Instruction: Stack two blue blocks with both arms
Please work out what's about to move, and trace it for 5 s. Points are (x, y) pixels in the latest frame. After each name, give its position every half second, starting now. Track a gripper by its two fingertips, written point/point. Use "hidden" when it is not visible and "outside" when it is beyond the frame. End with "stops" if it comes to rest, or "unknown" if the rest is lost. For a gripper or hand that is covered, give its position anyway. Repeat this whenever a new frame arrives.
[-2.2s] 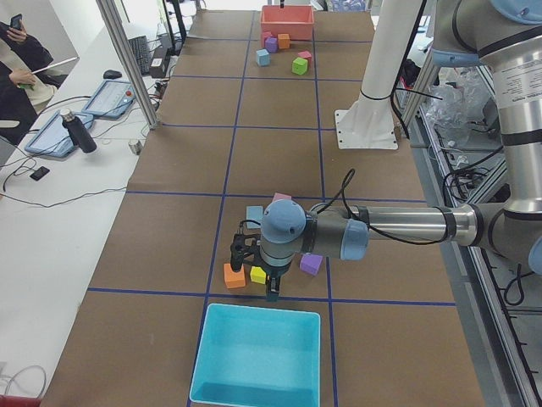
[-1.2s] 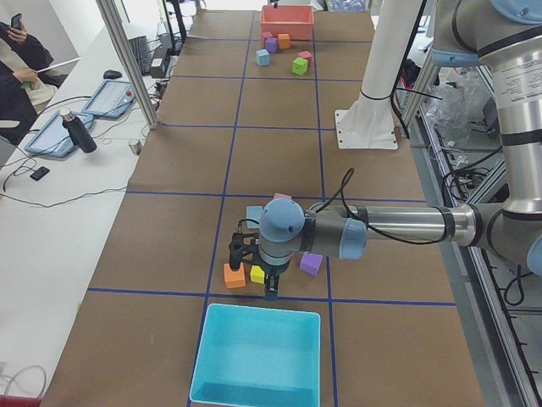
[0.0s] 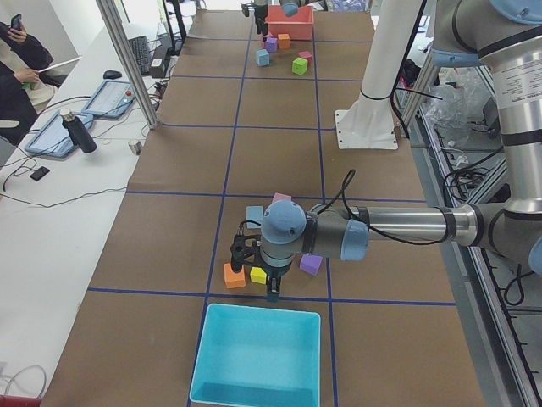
light blue block: (263, 58) (263, 58) (263, 58) (262, 58) (258, 58) (255, 62) (255, 87) (263, 105) (270, 121) stops
robot's right gripper: (266, 55)/(262, 47) (266, 61)/(262, 54) (266, 64)/(262, 57) (268, 70)/(263, 62) (266, 70)/(263, 65) (258, 72)/(256, 68) (257, 98)/(257, 93) (263, 123)/(265, 116) (272, 132)/(274, 125) stops

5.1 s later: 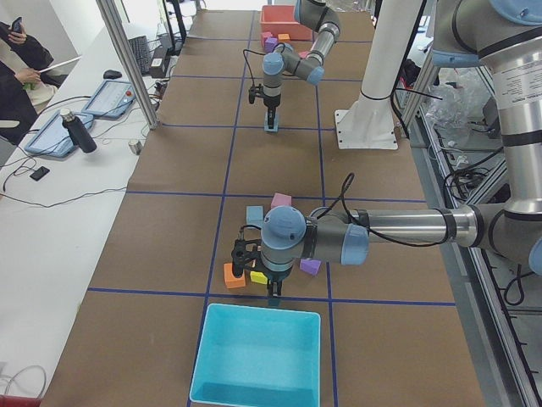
light blue block: (255, 217) hidden hidden (255, 217) (255, 217) (255, 217) (255, 217) (255, 217) (255, 217) (254, 216) (251, 187)
robot's left gripper: (272, 298)/(273, 267) (270, 297)/(272, 265) (245, 278)/(251, 248) (216, 243)/(227, 216) (217, 225)/(230, 202) (228, 224)/(238, 202) (245, 221)/(249, 200) (256, 221)/(258, 202) (256, 228)/(258, 209) (254, 231)/(256, 214) (254, 217)/(256, 204)
robot's right gripper: (270, 133)/(271, 124) (262, 120)/(264, 110) (246, 83)/(247, 75) (242, 50)/(240, 42) (254, 23)/(250, 16) (274, 15)/(270, 8) (280, 16)/(276, 9) stops

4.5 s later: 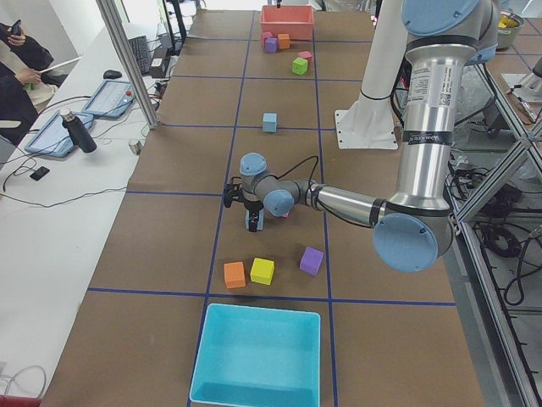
light blue block: (254, 219) (251, 190) (249, 161) (253, 143) (259, 128) (265, 112) (268, 111) stops
robot's left gripper: (254, 231)/(256, 214) (254, 219)/(256, 207) (248, 172)/(250, 161) (260, 132)/(261, 123) (265, 117)/(266, 109) (266, 117)/(268, 110) (268, 119)/(270, 111) (270, 119)/(272, 111) (272, 118)/(273, 111) (272, 119)/(274, 107) (268, 113)/(271, 100)

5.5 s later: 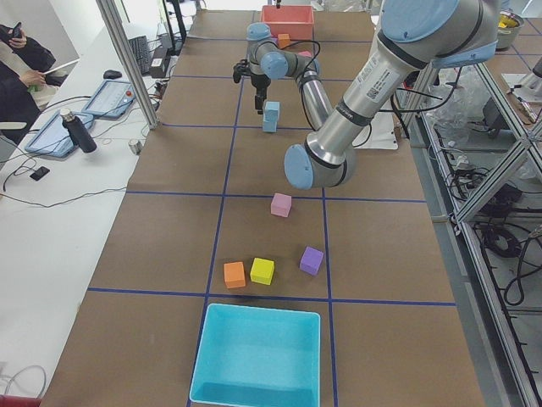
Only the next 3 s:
robot's left gripper: (256, 125)/(261, 110) (233, 178)/(245, 162) (225, 261)/(234, 236) (250, 285)/(254, 256) (245, 278)/(251, 249) (252, 288)/(257, 258) (257, 292)/(261, 263)

